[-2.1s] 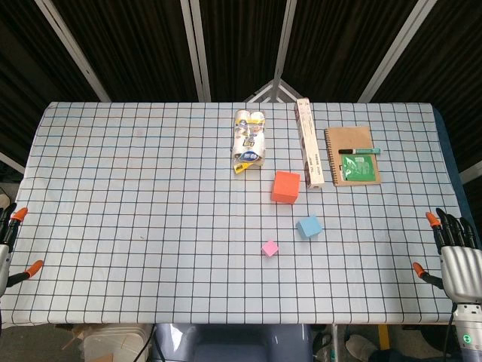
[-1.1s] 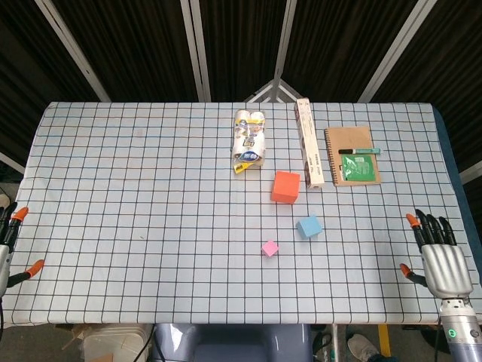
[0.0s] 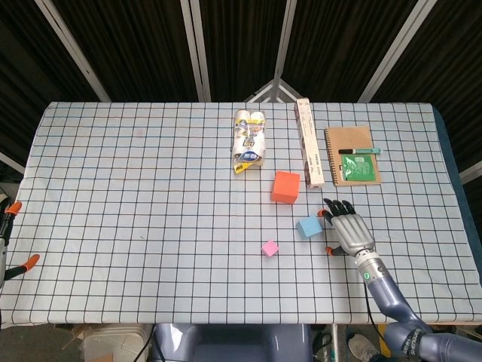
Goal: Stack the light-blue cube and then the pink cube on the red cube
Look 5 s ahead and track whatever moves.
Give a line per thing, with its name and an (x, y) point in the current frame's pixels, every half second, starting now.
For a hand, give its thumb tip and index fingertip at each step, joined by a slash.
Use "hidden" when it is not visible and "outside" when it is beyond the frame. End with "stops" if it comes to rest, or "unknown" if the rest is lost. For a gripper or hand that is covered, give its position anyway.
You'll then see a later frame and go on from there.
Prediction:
light-blue cube: (309, 227) (308, 227) (307, 227) (307, 227) (307, 227) (307, 227) (307, 228) (318, 222) (326, 200) (288, 177) (289, 164)
right robot hand: (327, 247)/(319, 213) (321, 245)/(314, 212) (317, 244)/(310, 210) (319, 242)/(313, 207) (313, 244)/(304, 210) (313, 242)/(305, 214) (310, 240)/(305, 216) (319, 233)/(315, 210) (325, 213)/(325, 189) (288, 191)/(288, 165) (287, 177)/(291, 153)

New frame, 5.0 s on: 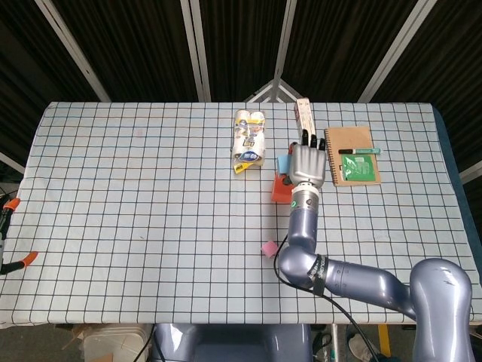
light-blue cube: (289, 164) (292, 173) (289, 176) (285, 177) stops
right robot hand: (287, 177)/(291, 153) (288, 184)/(294, 161) (284, 186)/(292, 164) (280, 188)/(288, 165) stops

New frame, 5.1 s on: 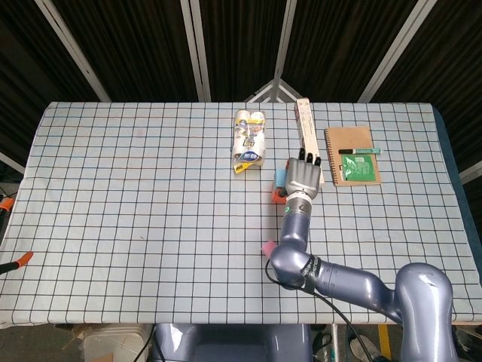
robot's right hand: (297, 159) (299, 157) (301, 157) (302, 158) (301, 159) (299, 160) (297, 163) (298, 163) (298, 165) (296, 168) (296, 170)

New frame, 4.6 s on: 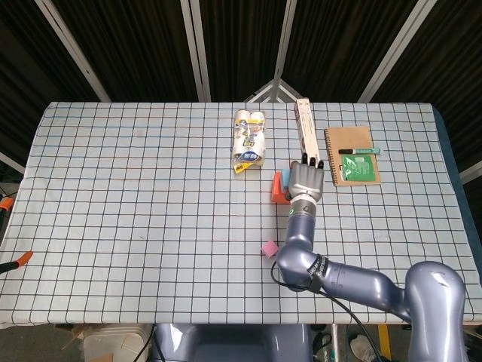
right robot hand: (288, 195)/(293, 167) (288, 195)/(293, 166) (283, 194)/(288, 164) (283, 196)/(288, 164) (277, 200)/(282, 159) (294, 220)/(293, 178) (303, 264)/(294, 231) (292, 274)/(280, 245) (278, 273)/(265, 246) (268, 270)/(255, 244) (267, 265)/(255, 241)

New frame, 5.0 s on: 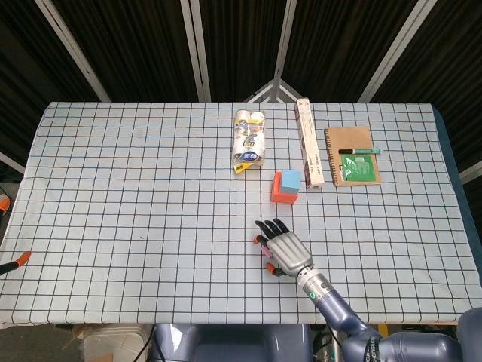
pink cube: (270, 248) (270, 248) (270, 248) (270, 248) (271, 249) (278, 247) (290, 214) (300, 181) (299, 153) hidden hidden
right robot hand: (267, 265)/(255, 241) (268, 261)/(257, 241) (269, 259)/(260, 243) (270, 258)/(262, 244) (271, 258)/(264, 246) (278, 255)/(271, 242) (289, 222)/(285, 208) (297, 189)/(296, 174) (294, 162)/(295, 147) (294, 167)/(298, 150) (292, 173)/(297, 157)

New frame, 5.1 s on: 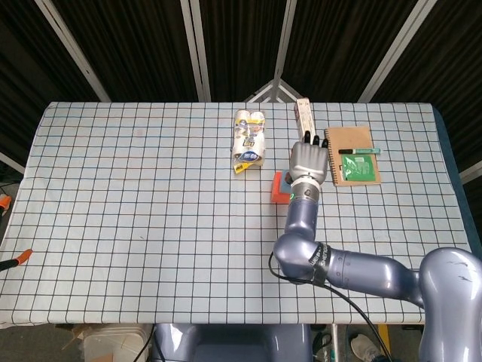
right robot hand: (290, 174)/(294, 158) (286, 177)/(292, 161) (287, 179)/(294, 162) (286, 181)/(293, 165) (283, 182)/(290, 166) stops

